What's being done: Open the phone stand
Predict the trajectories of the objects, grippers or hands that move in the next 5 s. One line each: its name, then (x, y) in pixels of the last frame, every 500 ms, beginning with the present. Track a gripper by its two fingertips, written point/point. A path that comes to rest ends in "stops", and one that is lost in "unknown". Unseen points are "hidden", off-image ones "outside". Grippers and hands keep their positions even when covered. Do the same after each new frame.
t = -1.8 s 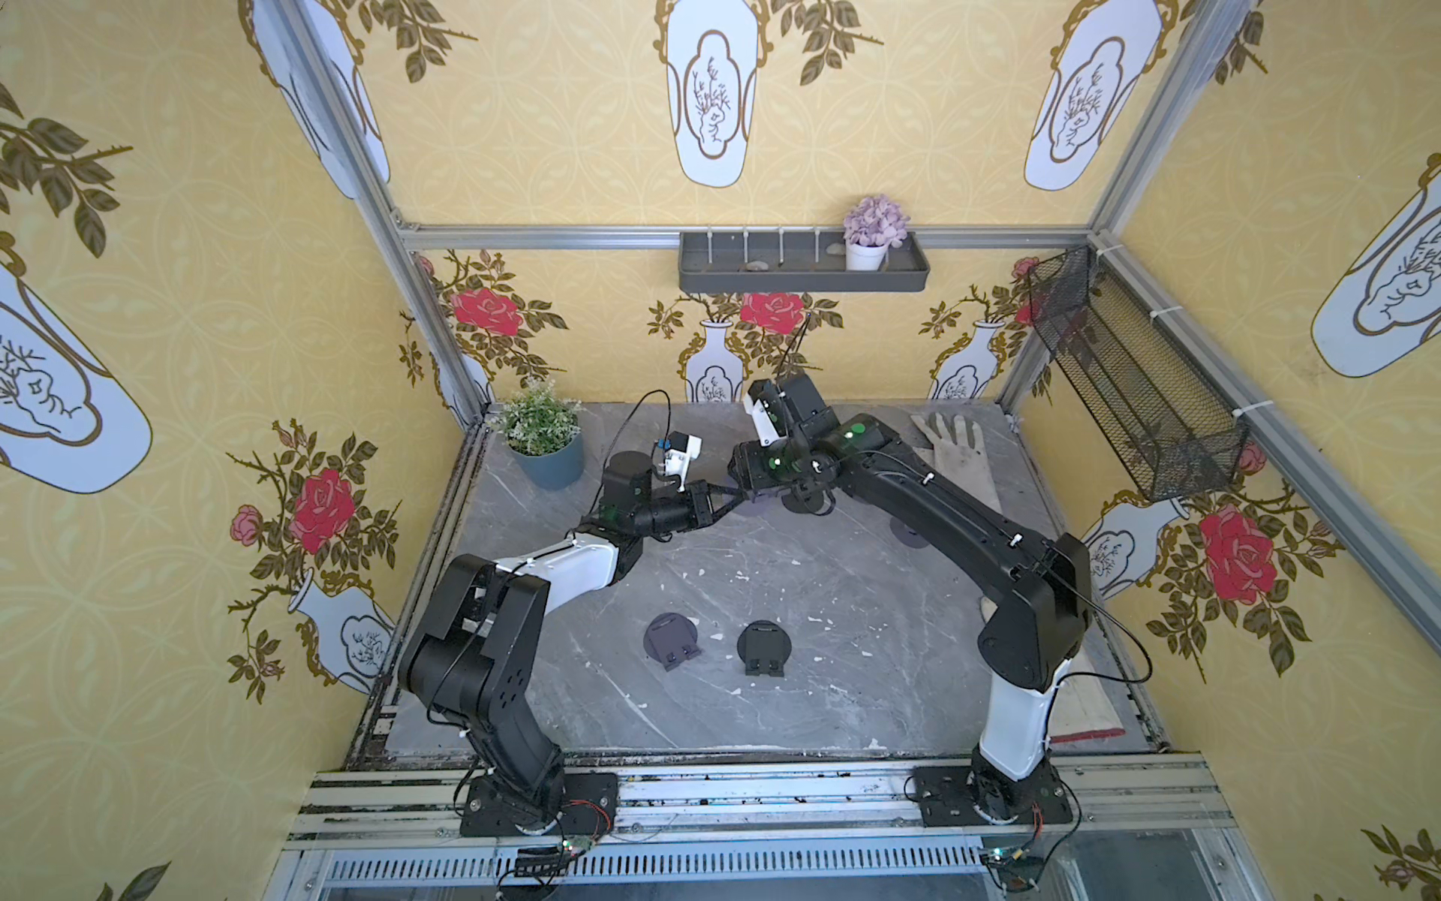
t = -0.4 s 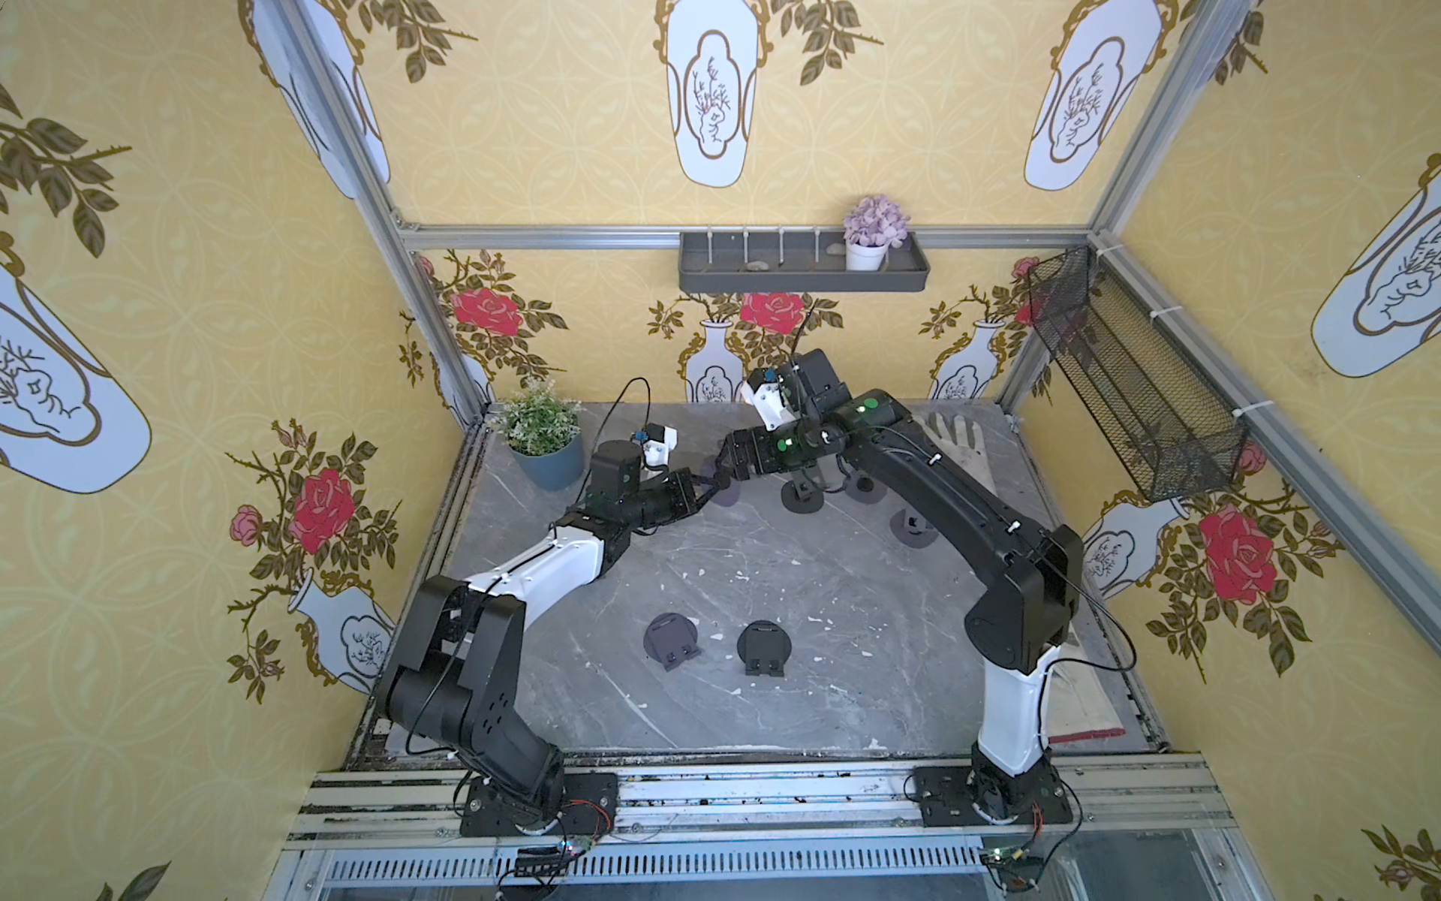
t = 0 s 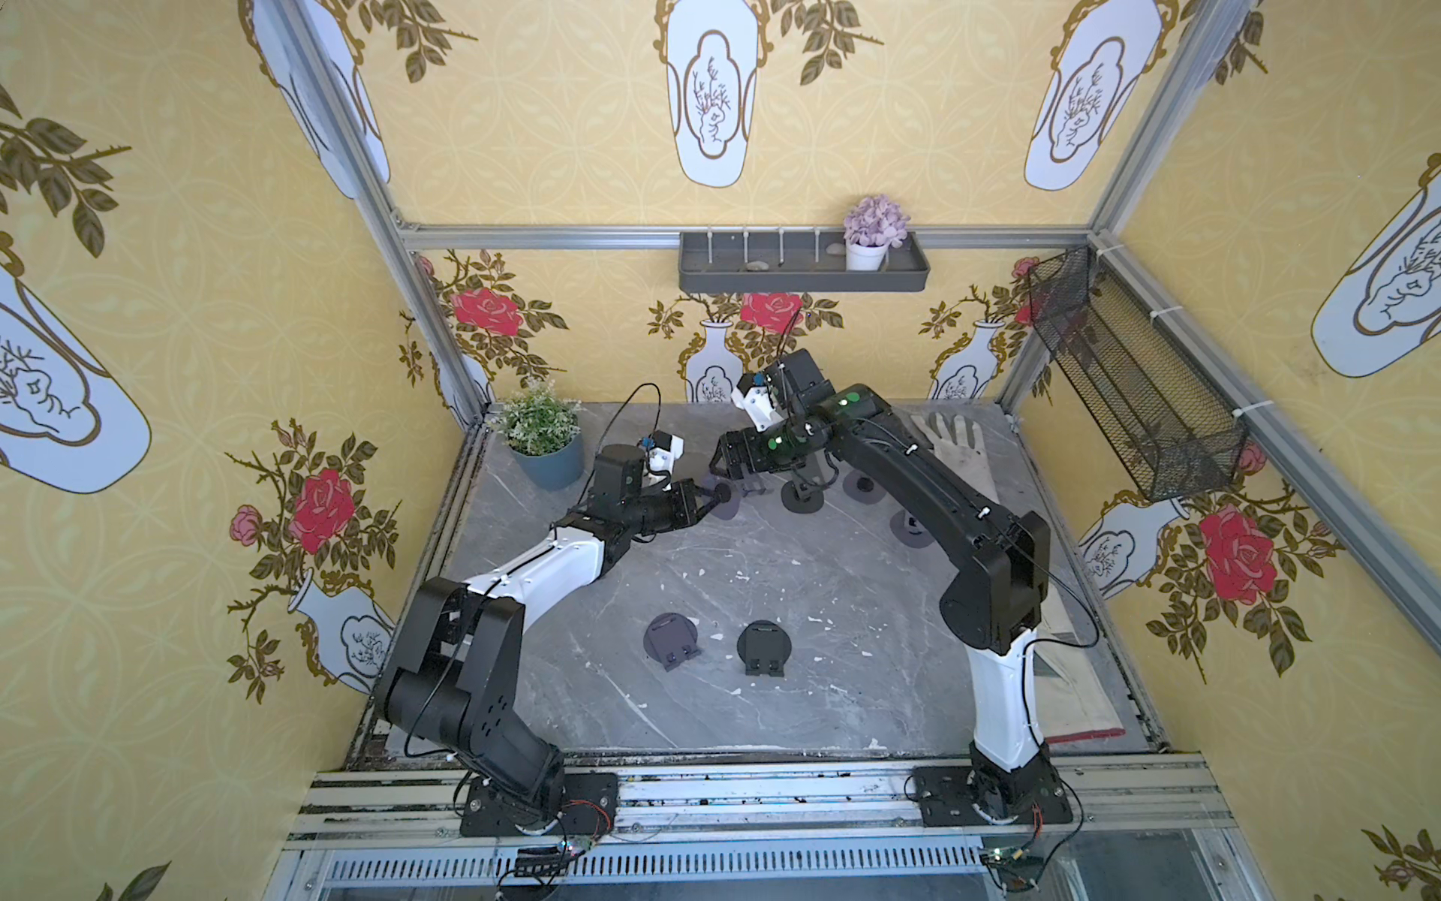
purple phone stand: (727, 493) (729, 493) (725, 489) (721, 485) (727, 491) (749, 494) (784, 517) (835, 537) (851, 527) stops
robot's left gripper: (717, 498)/(719, 498) (717, 501)/(719, 500) (705, 499)/(707, 499) (700, 493)/(701, 492) (704, 487)/(705, 485) (690, 496)/(717, 476) (682, 509)/(713, 492) (684, 507)/(716, 489) (684, 510)/(716, 493) (685, 511)/(716, 493) (671, 497)/(708, 481)
robot's right gripper: (711, 469)/(755, 462) (718, 467)/(744, 462) (722, 463)/(750, 457) (725, 466)/(754, 459) (724, 460)/(754, 453) (748, 462)/(778, 457) (780, 489)/(811, 484) (832, 511)/(864, 510) (855, 499)/(886, 501) (842, 498)/(884, 500) (831, 472)/(887, 476)

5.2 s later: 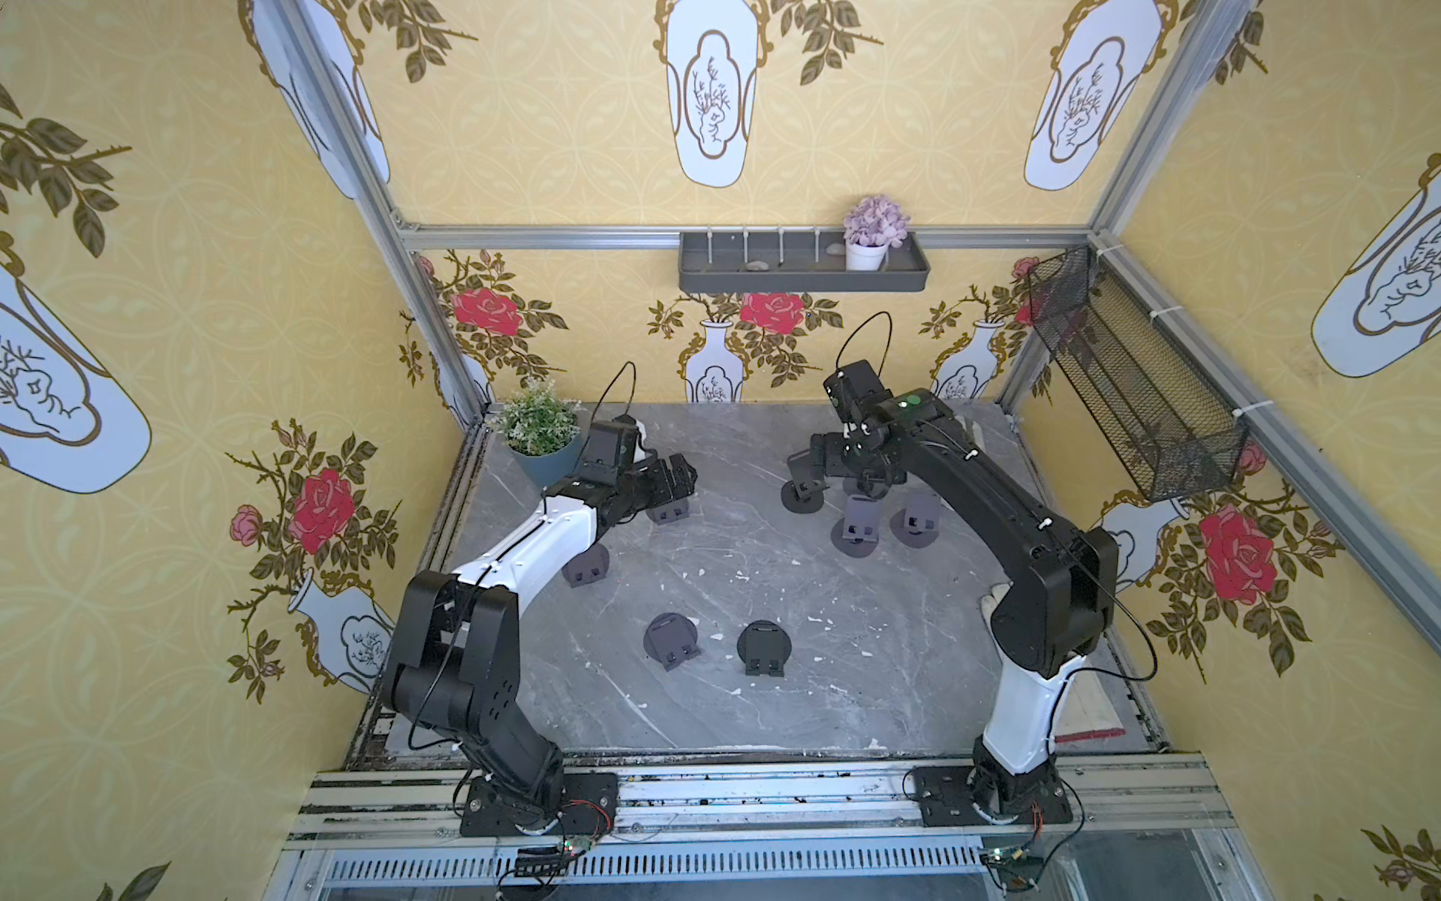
purple phone stand: (666, 505) (666, 505) (666, 505) (666, 505) (666, 504) (664, 505) (673, 510) (695, 505) (706, 498) stops
robot's left gripper: (650, 490)/(695, 474) (652, 491)/(700, 480) (655, 513)/(698, 502) (653, 520)/(691, 510) (650, 525)/(686, 516) (651, 521)/(680, 517) (650, 541)/(680, 538) (687, 527)/(712, 525) (697, 517)/(720, 516) stops
robot's right gripper: (819, 468)/(876, 471) (813, 488)/(871, 489) (821, 491)/(879, 494) (825, 491)/(882, 495) (826, 489)/(883, 494) (827, 490)/(884, 495) (790, 483)/(844, 488) (745, 478)/(776, 488) (727, 488)/(744, 495) (719, 492)/(733, 497) (721, 495)/(722, 496)

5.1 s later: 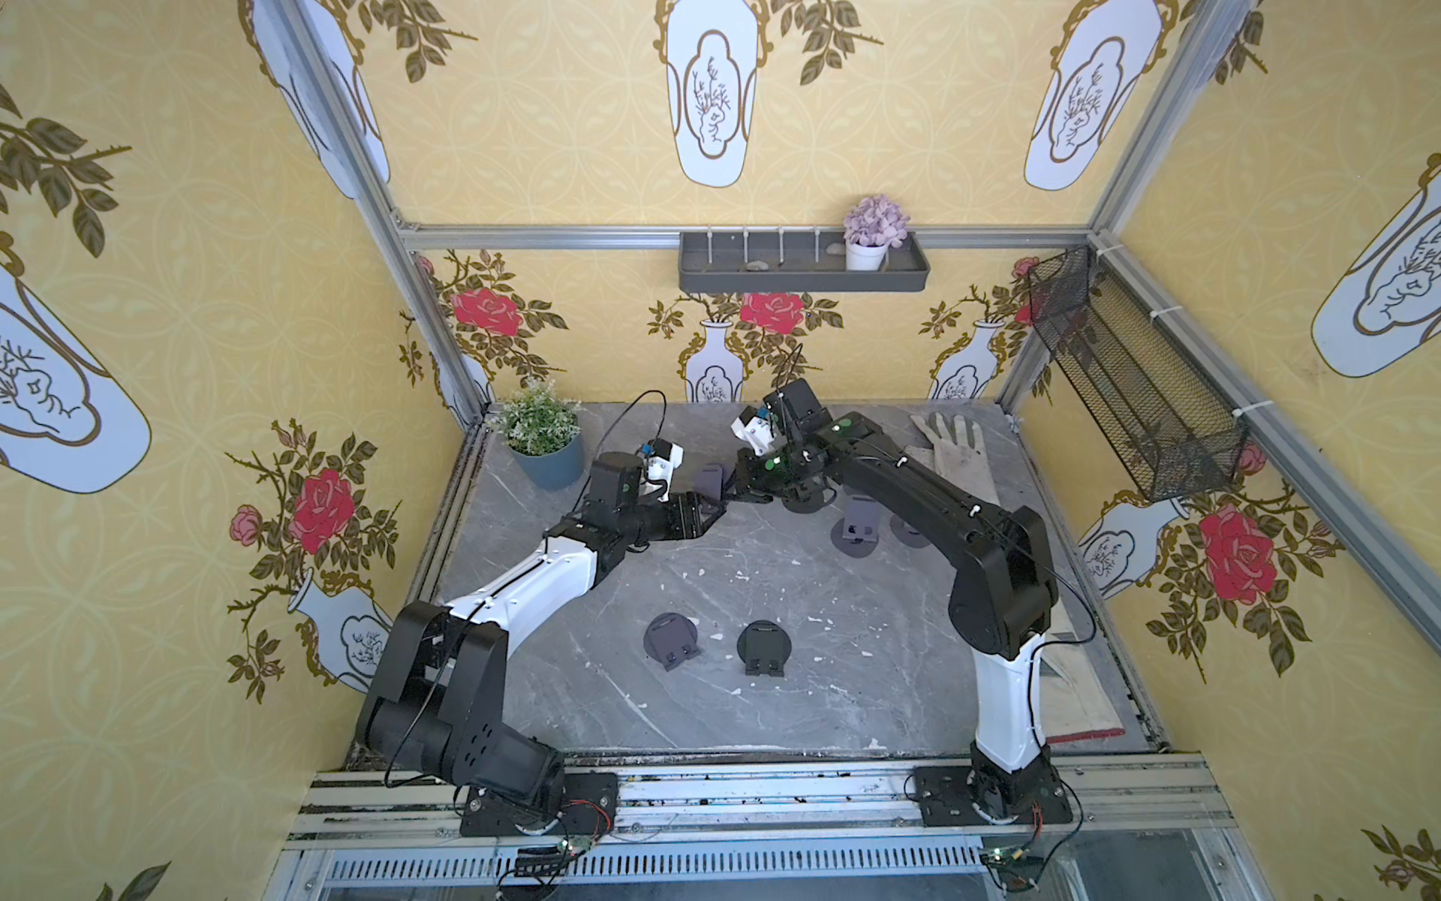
purple phone stand: (712, 489) (737, 488) (763, 487) (758, 495) (747, 500) stops
robot's left gripper: (702, 510)/(724, 509) (706, 512)/(728, 513) (705, 511)/(741, 514) (717, 504)/(748, 509) (724, 491)/(753, 495) (728, 486)/(755, 489) (730, 487)/(755, 490) (734, 486)/(750, 489) (724, 479)/(744, 482) (707, 471)/(730, 474) (703, 467)/(727, 471)
robot's right gripper: (724, 495)/(725, 495) (749, 505)/(750, 505) stops

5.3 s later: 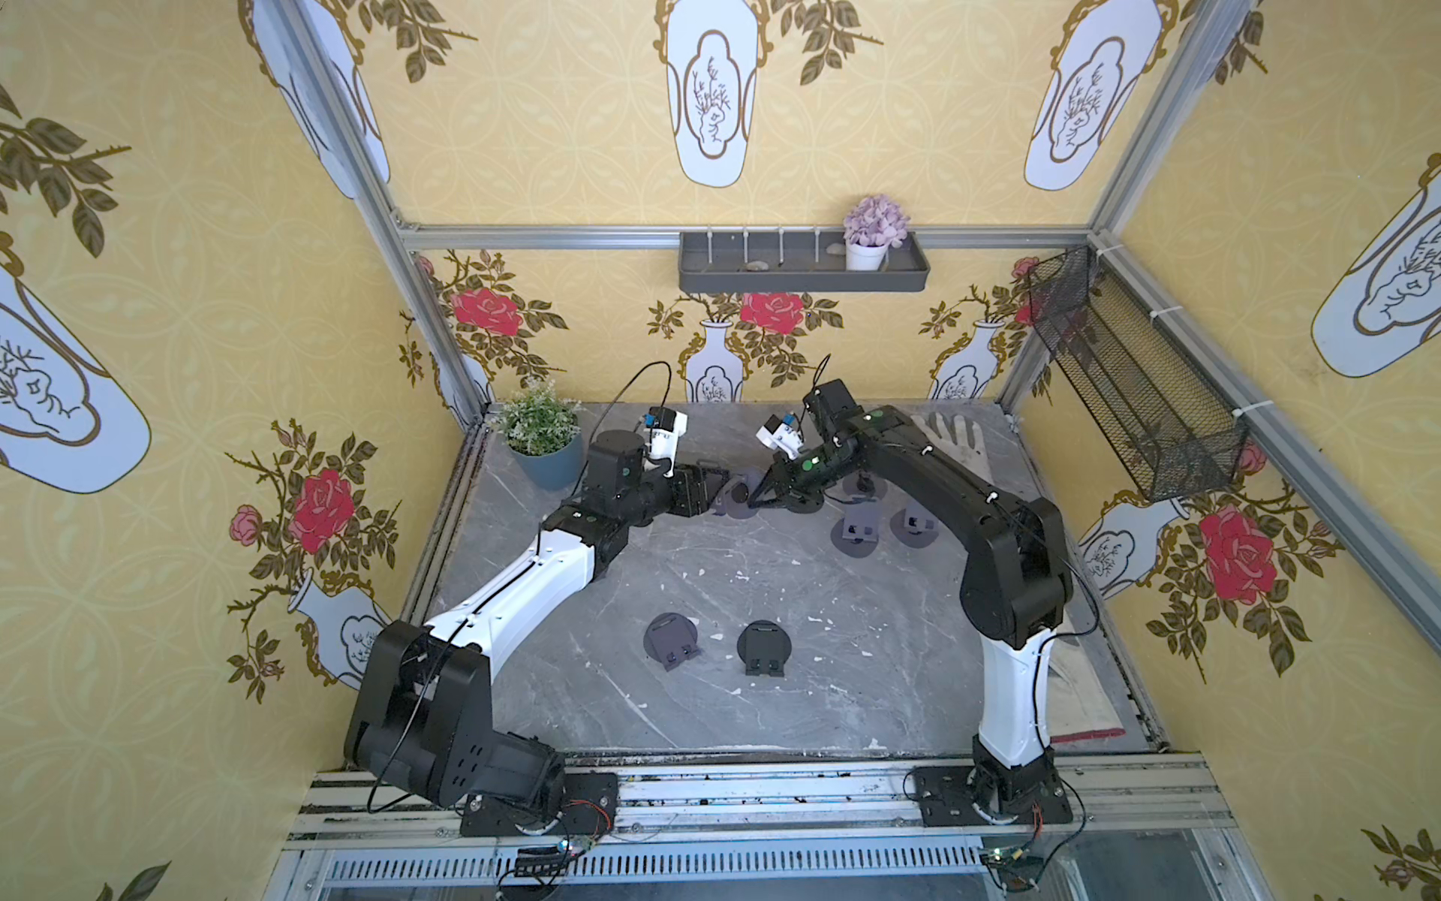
purple phone stand: (736, 493) (748, 489) (743, 484) (728, 467) (718, 466) (708, 473) (701, 484) stops
robot's left gripper: (699, 469)/(723, 472) (698, 477)/(722, 481) (699, 470)/(723, 475) (689, 454)/(715, 456) (688, 446)/(717, 444) (683, 459)/(712, 457) (682, 468)/(710, 465) (672, 464)/(723, 457) (637, 470)/(694, 462) (586, 543)/(644, 531) (561, 578)/(615, 560)
robot's right gripper: (756, 504)/(757, 505) (769, 497)/(769, 498) (760, 494)/(761, 494) (750, 479)/(789, 476) (774, 493)/(824, 491) (797, 502)/(849, 503) (802, 503)/(854, 505) (799, 507)/(850, 508) (786, 513)/(835, 515) (758, 516)/(805, 516) (749, 516)/(795, 514)

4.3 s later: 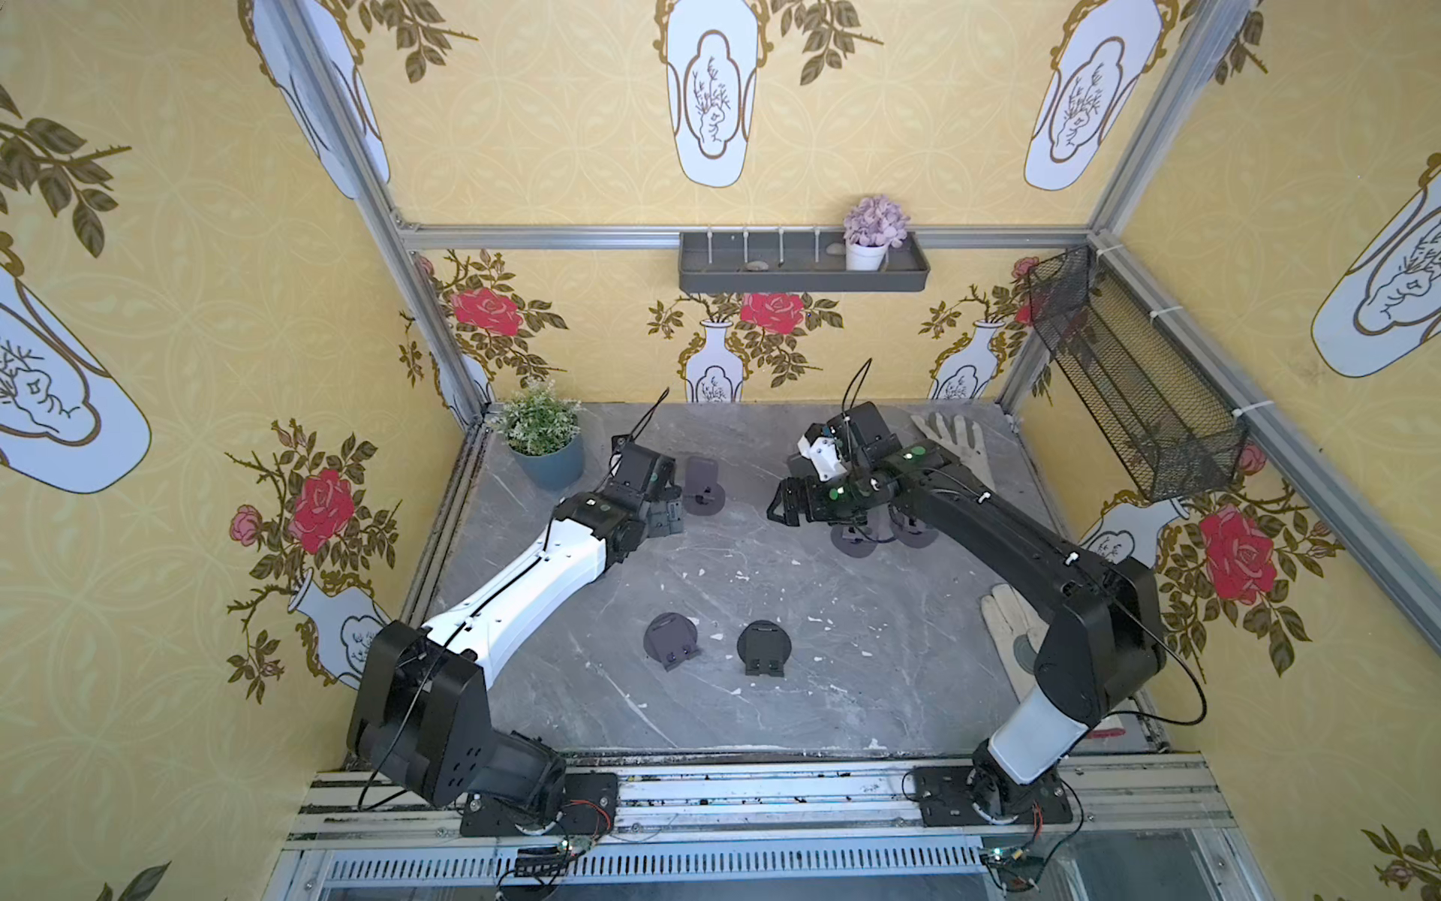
purple phone stand: hidden (585, 563) (585, 563) (585, 563) (592, 552) (633, 514) (661, 502) (681, 493) (690, 491) (703, 496) (716, 501)
robot's left gripper: (607, 514)/(666, 506) (564, 572)/(619, 553) (567, 584)/(616, 569) (578, 584)/(612, 575) (585, 566)/(614, 558) (619, 541)/(646, 536) (651, 517)/(675, 513) (670, 504)/(694, 500) (679, 502)/(703, 500) (693, 516)/(716, 515) (702, 523)/(725, 521)
robot's right gripper: (769, 515)/(815, 516) (751, 519)/(797, 517) (751, 515)/(797, 512) (751, 512)/(798, 510) (747, 511)/(793, 509) (731, 501)/(775, 503) (714, 498)/(732, 501) (706, 490)/(721, 492) (707, 486)/(719, 488) (706, 500)/(710, 501) (727, 507)/(728, 507)

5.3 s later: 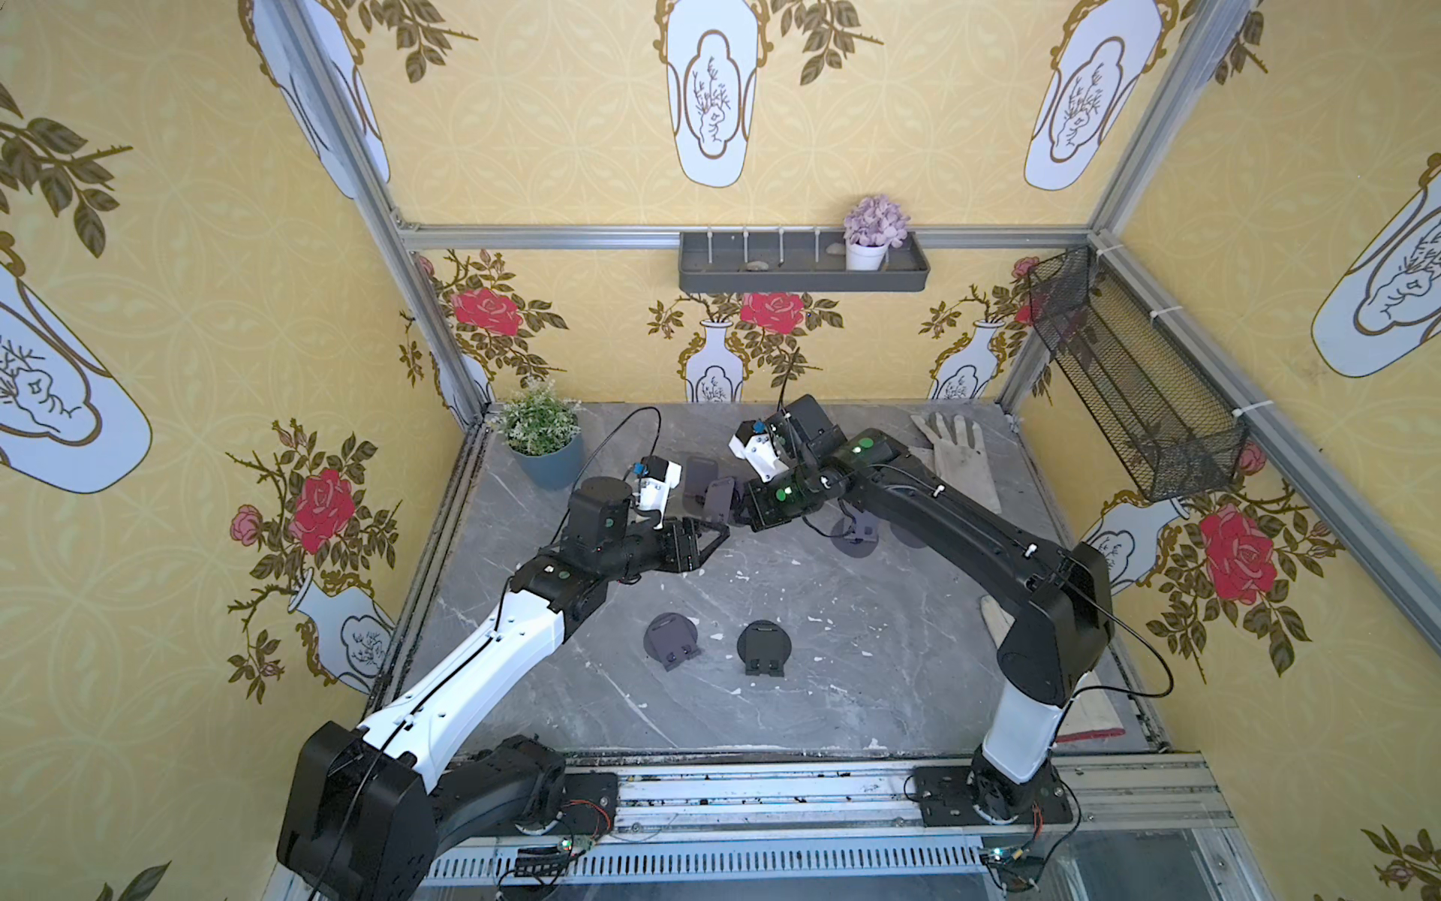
purple phone stand: (720, 505) (720, 514) (722, 530) stops
robot's right gripper: (739, 517)/(741, 517) (744, 518)/(745, 518) (747, 544)/(748, 544) (745, 556)/(746, 555) (739, 560)/(740, 560) (742, 558)/(744, 558) (744, 558)/(745, 558) (749, 557)/(750, 557) (749, 558)/(751, 557) (737, 550)/(738, 550) (737, 551)/(738, 550)

